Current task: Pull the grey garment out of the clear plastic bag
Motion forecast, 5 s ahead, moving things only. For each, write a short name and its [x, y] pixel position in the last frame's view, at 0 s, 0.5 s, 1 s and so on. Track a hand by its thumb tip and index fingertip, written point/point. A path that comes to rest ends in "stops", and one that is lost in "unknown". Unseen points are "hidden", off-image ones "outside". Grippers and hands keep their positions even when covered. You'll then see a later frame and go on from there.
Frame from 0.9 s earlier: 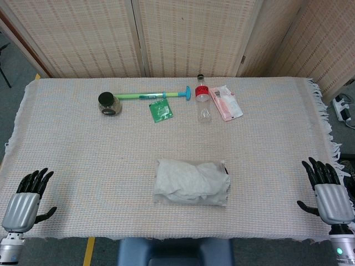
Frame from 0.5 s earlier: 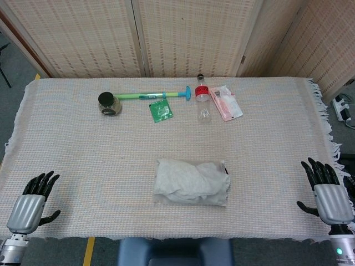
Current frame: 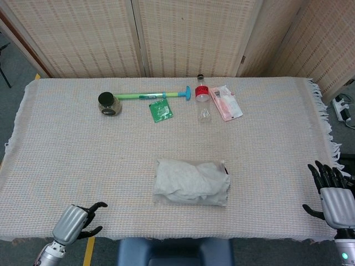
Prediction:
left robot hand: [102, 227]/[107, 206] [130, 217]/[133, 202] [148, 211]/[151, 199] [155, 207]/[159, 195] [158, 202]/[161, 195] [160, 201]/[161, 196] [160, 202]/[160, 199] [159, 205]/[159, 202] [157, 203]/[157, 200] [155, 200]/[155, 197] [153, 197]/[153, 194]
right robot hand: [303, 205]/[308, 165] [302, 204]/[307, 164] [302, 204]/[306, 164] [302, 205]/[307, 164] [302, 205]/[306, 164] [302, 206]/[305, 165] [298, 205]/[300, 164] [270, 197]/[268, 178] [236, 190]/[234, 176] [224, 192]/[224, 173] [223, 192]/[222, 177]

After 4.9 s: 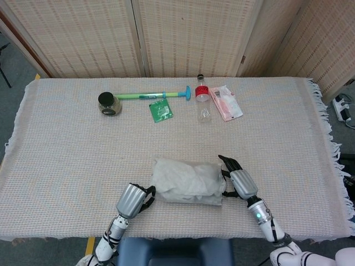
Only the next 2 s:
clear plastic bag: [186, 182] [184, 181] [155, 172] [126, 164] [121, 164]
grey garment: [187, 181] [187, 181] [206, 183] [230, 180] [240, 177]
left robot hand: [154, 198]/[154, 194] [148, 194]/[149, 191] [118, 181]/[119, 178] [91, 175]/[90, 171] [92, 184]/[86, 165]
right robot hand: [222, 192]/[222, 176] [224, 191]/[221, 180] [249, 182]/[247, 172] [277, 174]/[275, 165] [293, 181]/[296, 154]

